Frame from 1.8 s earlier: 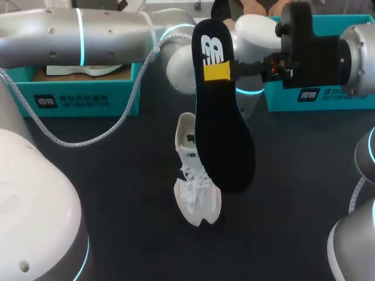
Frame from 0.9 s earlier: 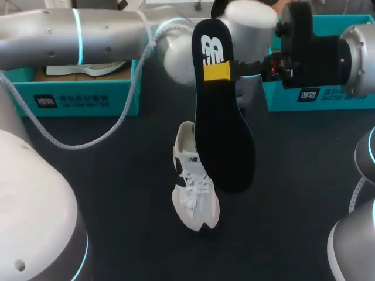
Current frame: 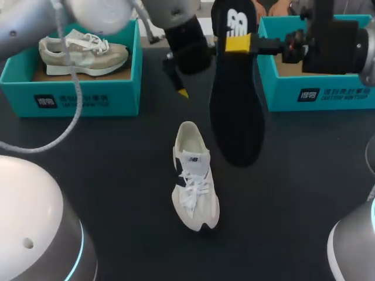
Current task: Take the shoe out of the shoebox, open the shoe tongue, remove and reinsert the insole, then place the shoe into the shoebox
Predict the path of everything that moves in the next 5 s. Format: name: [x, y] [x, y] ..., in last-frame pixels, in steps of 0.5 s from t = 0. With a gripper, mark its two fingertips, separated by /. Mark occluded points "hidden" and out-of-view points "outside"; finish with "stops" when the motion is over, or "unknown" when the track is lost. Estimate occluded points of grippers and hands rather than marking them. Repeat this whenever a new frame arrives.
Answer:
black and blue insole: [236, 85] [265, 87] [260, 89] [262, 87] [262, 83] [249, 78] [234, 74] [212, 78] [216, 79] [217, 79] [203, 81]
robot's left gripper: [221, 83]/[189, 97] [202, 57]/[172, 78] [195, 54]/[169, 78] [196, 44]/[176, 73] [193, 40]/[185, 70] [190, 42]/[190, 73] [205, 59]/[202, 87] [218, 65]/[216, 85] [215, 73]/[215, 79] [219, 76]/[219, 78] [196, 75]/[196, 77]
robot's right gripper: [226, 48]/[226, 49] [256, 49]/[256, 49] [252, 51]/[252, 52] [254, 50]/[254, 51] [253, 48]/[253, 50] [242, 44]/[241, 45] [222, 44]/[222, 46] [204, 49]/[204, 50] [207, 54]/[207, 55] [206, 50]/[206, 60] [231, 52]/[232, 84]

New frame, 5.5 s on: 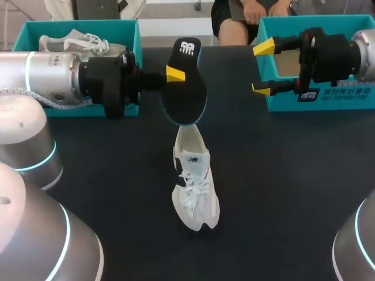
black and blue insole: [185, 84] [182, 88] [177, 84] [178, 84] [178, 84] [182, 89] [187, 97] [192, 106] [194, 106] stops
robot's left gripper: [184, 80]/[184, 82] [183, 84]/[183, 87] [176, 83]/[175, 86] [176, 83]/[176, 86] [176, 85]/[176, 86] [186, 90]/[186, 90] [186, 92]/[186, 91] [190, 93]/[190, 91] [191, 91]/[191, 89] [195, 94]/[195, 92] [195, 93]/[195, 91]
robot's right gripper: [253, 57]/[252, 89] [253, 58]/[252, 89] [253, 58]/[252, 89] [253, 58]/[252, 89] [253, 58]/[252, 89] [253, 58]/[252, 89] [243, 64]/[250, 91] [234, 62]/[253, 89] [218, 68]/[245, 88] [198, 68]/[233, 83] [192, 70]/[232, 78]

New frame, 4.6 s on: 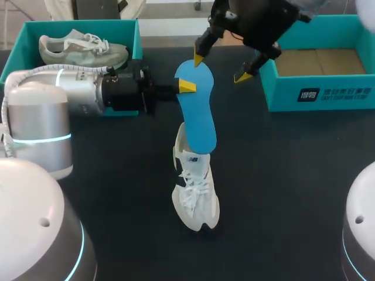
robot's right gripper: [196, 68]/[232, 82] [192, 71]/[232, 78] [175, 69]/[216, 68] [172, 72]/[214, 68] [167, 70]/[209, 68] [181, 69]/[220, 74] [208, 68]/[241, 82] [217, 74]/[241, 94] [218, 73]/[233, 94] [224, 79]/[230, 102] [223, 78]/[226, 102]

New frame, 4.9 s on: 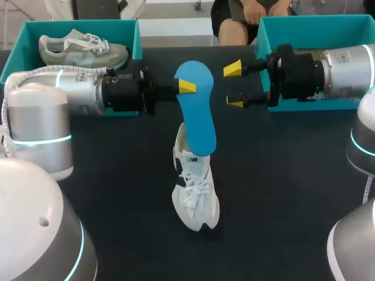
black and blue insole: [196, 107] [193, 101] [182, 76] [176, 61] [174, 61] [173, 66] [172, 74] [174, 73] [176, 73] [187, 79] [202, 77]
robot's left gripper: [195, 93]/[195, 91] [193, 91]/[193, 89] [181, 74]/[181, 74] [176, 67]/[176, 68] [176, 68]/[176, 70] [172, 70]/[172, 72] [174, 77]/[174, 80] [174, 74]/[174, 75] [175, 76]/[175, 78] [185, 83]/[185, 84] [202, 81]/[202, 82]
robot's right gripper: [224, 77]/[226, 101] [223, 77]/[225, 101] [222, 77]/[225, 101] [223, 77]/[225, 101] [223, 77]/[225, 101] [223, 77]/[226, 101] [223, 77]/[225, 101] [222, 77]/[225, 101] [222, 77]/[225, 101] [214, 81]/[216, 103] [200, 89]/[201, 100]

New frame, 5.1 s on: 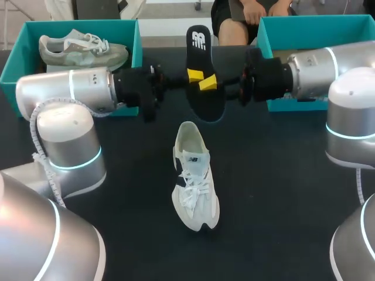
black and blue insole: [204, 76] [207, 77] [207, 78] [209, 76] [211, 73] [209, 65] [210, 66] [204, 72] [197, 80] [191, 87] [188, 91]
robot's left gripper: [203, 79]/[203, 80] [206, 81]/[206, 82] [206, 82]/[206, 83] [198, 70]/[197, 85] [166, 65]/[167, 98] [155, 76]/[158, 111] [159, 89]/[159, 122] [156, 117]/[150, 149] [153, 136]/[147, 166] [160, 135]/[157, 165] [164, 133]/[162, 163]
robot's right gripper: [199, 91]/[200, 99] [199, 93]/[199, 99] [200, 96]/[200, 97] [200, 96]/[201, 97] [204, 92]/[205, 92] [202, 86]/[202, 86] [202, 87]/[203, 87] [196, 100]/[196, 99] [188, 110]/[188, 110] [188, 110]/[188, 110] [180, 119]/[180, 118]

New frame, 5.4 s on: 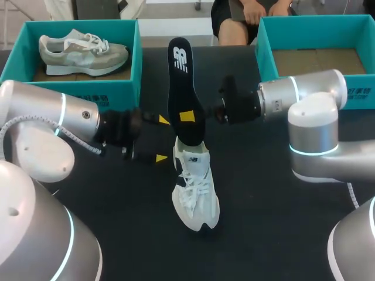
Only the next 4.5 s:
black and blue insole: [185, 95] [185, 101] [186, 108] [187, 115] [186, 124] [187, 128] [189, 130] [190, 137] [191, 142] [191, 142]
robot's left gripper: [167, 129]/[165, 159] [170, 135]/[170, 163] stops
robot's right gripper: [180, 120]/[180, 119] [180, 125]/[180, 125] [181, 134]/[181, 134] [183, 140]/[183, 139] [180, 148]/[180, 147] [183, 157]/[183, 157] [182, 149]/[183, 145] [184, 141]/[184, 140] [186, 159]/[186, 158] [184, 150]/[185, 148]

